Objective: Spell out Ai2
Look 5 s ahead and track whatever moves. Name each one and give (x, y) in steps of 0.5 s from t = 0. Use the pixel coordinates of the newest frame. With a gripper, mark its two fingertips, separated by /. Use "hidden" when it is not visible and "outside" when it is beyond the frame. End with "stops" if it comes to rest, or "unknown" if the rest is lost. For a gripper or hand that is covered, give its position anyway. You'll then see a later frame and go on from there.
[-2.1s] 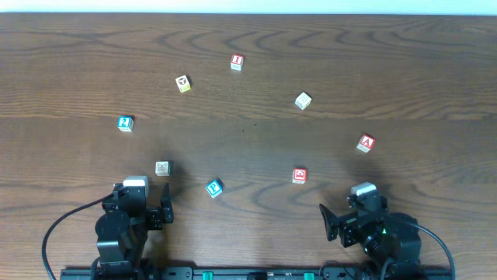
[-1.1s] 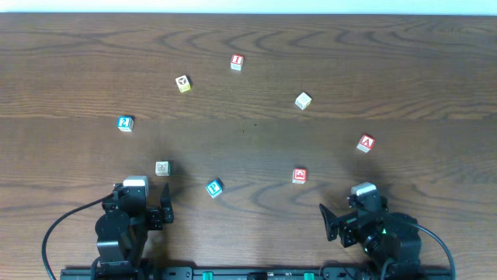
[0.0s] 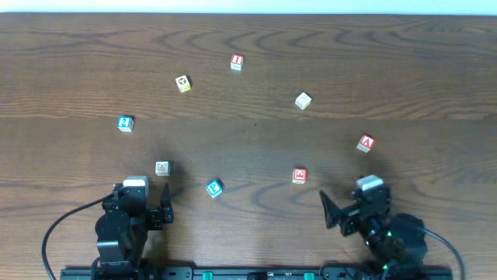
robot's right gripper: (322, 197)/(359, 183) (313, 188)/(333, 185) (313, 178)/(329, 163) (265, 101)/(286, 92) (204, 37)/(233, 35) (215, 39)/(246, 42) (223, 51)/(251, 56) (225, 58)/(251, 62) (231, 60)/(244, 62) (233, 63)/(244, 64) (232, 63)/(248, 63)

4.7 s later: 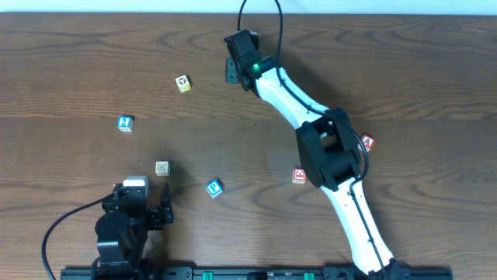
robot's right gripper: (235, 67)/(246, 68) (233, 63)/(247, 63) (237, 65)/(246, 65) (236, 45)/(245, 45) (241, 39)/(251, 38) (255, 64)/(266, 63) (252, 112)/(261, 113) (253, 124)/(261, 125) stops

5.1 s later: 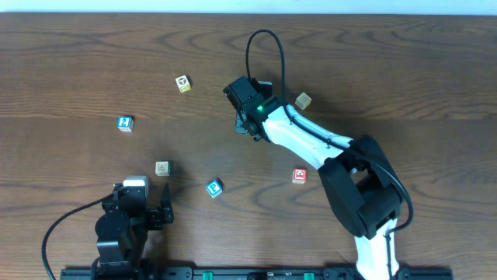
robot's right gripper: (251, 121)/(261, 122) (247, 122)/(267, 123) (231, 64)/(275, 61) (322, 87)/(367, 94) (347, 144)/(384, 159) (346, 145)/(376, 161) (354, 143)/(378, 155) (360, 139)/(377, 148) (364, 141)/(372, 145) (333, 77)/(342, 80) (235, 91)/(244, 92)

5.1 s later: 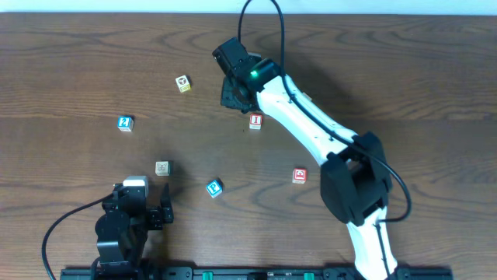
robot's left gripper: (127, 182)/(166, 187) (127, 182)/(166, 187) (127, 182)/(166, 187) (127, 182)/(166, 187) (127, 182)/(166, 187) (127, 182)/(166, 187) (127, 182)/(166, 187) (127, 182)/(166, 187) (127, 182)/(166, 187) (127, 182)/(166, 187) (141, 181)/(177, 183)
robot's right gripper: (234, 97)/(243, 99) (231, 114)/(240, 116) (236, 118)/(244, 119) (233, 118)/(241, 119) (232, 119)/(241, 119) (231, 120)/(243, 120) (230, 115)/(244, 115) (218, 67)/(240, 65) (239, 49)/(280, 36) (255, 112)/(290, 93) (314, 188)/(359, 156)

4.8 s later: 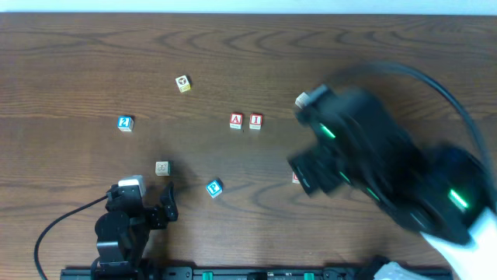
robot's left gripper: (132, 183)/(170, 186) (134, 178)/(172, 179) (87, 130)/(131, 135) (107, 102)/(143, 109) (103, 114)/(136, 120) (110, 124)/(138, 129) (116, 124)/(133, 128) (116, 121)/(130, 123) (118, 123)/(130, 124) (119, 124)/(128, 124) (133, 91)/(142, 92)
robot's right gripper: (290, 154)/(332, 127) (302, 189)/(345, 158) (291, 178)/(334, 147) (292, 171)/(337, 141) (296, 160)/(343, 132) (304, 147)/(353, 123) (301, 143)/(349, 120) (299, 141)/(347, 119) (299, 141)/(347, 119) (300, 142)/(347, 119) (310, 133)/(362, 110)

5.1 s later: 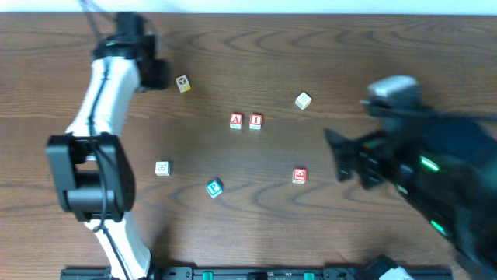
robot's left gripper: (149, 80)/(158, 82) (277, 96)/(285, 101) (281, 115)/(289, 119) (274, 116)/(283, 119) (270, 119)/(279, 122) (270, 121)/(278, 124) (270, 119)/(280, 122) (270, 118)/(281, 121) (267, 109)/(280, 112) (272, 87)/(286, 92) (206, 30)/(222, 32)
robot's right gripper: (325, 131)/(382, 108) (391, 164)/(459, 142) (397, 175)/(465, 151) (397, 175)/(465, 151) (398, 174)/(466, 150) (398, 173)/(466, 151) (398, 173)/(466, 151) (398, 173)/(466, 151) (398, 174)/(466, 152) (403, 171)/(473, 151) (375, 124)/(445, 113)

